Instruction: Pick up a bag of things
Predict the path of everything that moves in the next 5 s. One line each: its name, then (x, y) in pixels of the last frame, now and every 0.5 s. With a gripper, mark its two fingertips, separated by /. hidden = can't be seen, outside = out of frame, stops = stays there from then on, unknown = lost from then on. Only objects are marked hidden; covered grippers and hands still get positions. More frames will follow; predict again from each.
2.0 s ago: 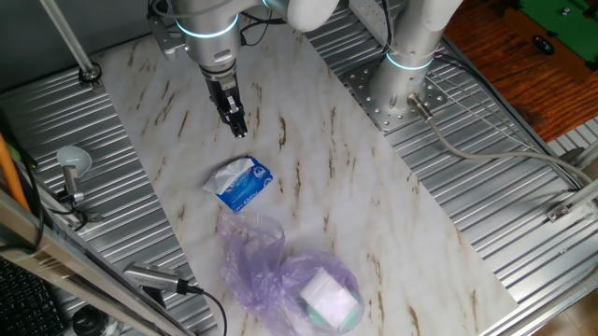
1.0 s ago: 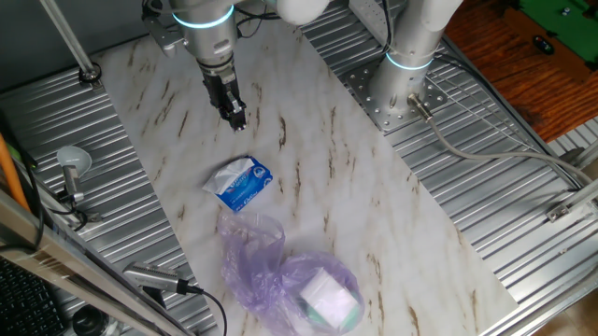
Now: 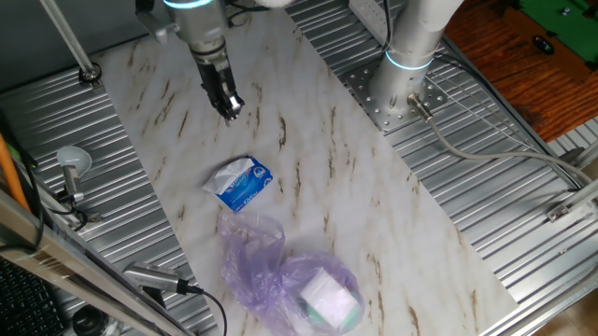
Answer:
gripper: (231, 124)/(231, 124) (231, 133)/(228, 131) (236, 152)/(229, 146) (238, 152)/(228, 145) (237, 153)/(228, 145) (237, 152)/(227, 146) (240, 151)/(227, 145) (253, 170)/(238, 162) (273, 213)/(257, 198) (291, 250)/(274, 232) (284, 266)/(269, 245)

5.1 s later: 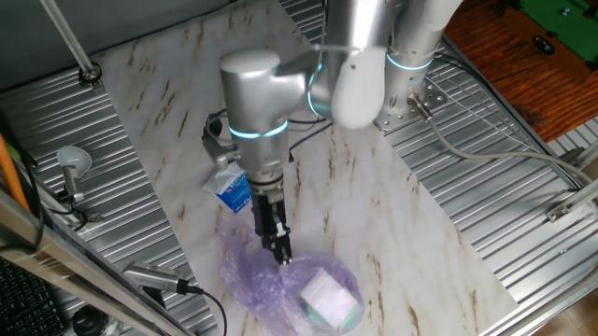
gripper: (284, 268)/(268, 247) (281, 278)/(266, 256) (279, 286)/(265, 262) (276, 285)/(267, 269) (273, 282)/(271, 278) (270, 277)/(270, 277) (266, 271)/(266, 271) (267, 252)/(267, 252) (268, 239)/(268, 239) (269, 239)/(269, 239) (272, 246)/(270, 242)

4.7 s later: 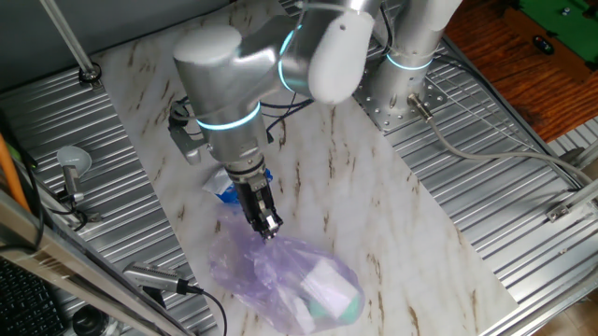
gripper: (269, 240)/(269, 240) (275, 253)/(270, 246) (280, 267)/(270, 254) (278, 279)/(267, 260) (277, 289)/(267, 268) (278, 293)/(268, 271) stops

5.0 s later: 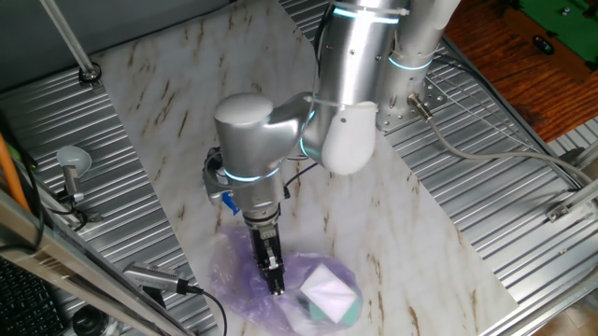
purple plastic bag of items: (285, 286) (284, 289) (284, 292) (284, 292) (284, 292) (284, 292) (284, 289) (282, 276) (280, 256) (280, 234) (289, 213)
gripper: (278, 296)/(269, 271) (279, 296)/(269, 271) (277, 306)/(268, 280) (277, 306)/(269, 283) (276, 304)/(270, 286) (273, 295)/(272, 295) (269, 287)/(269, 287) (268, 262)/(268, 262) (276, 241)/(276, 241) (284, 224)/(284, 224) (292, 196)/(292, 196)

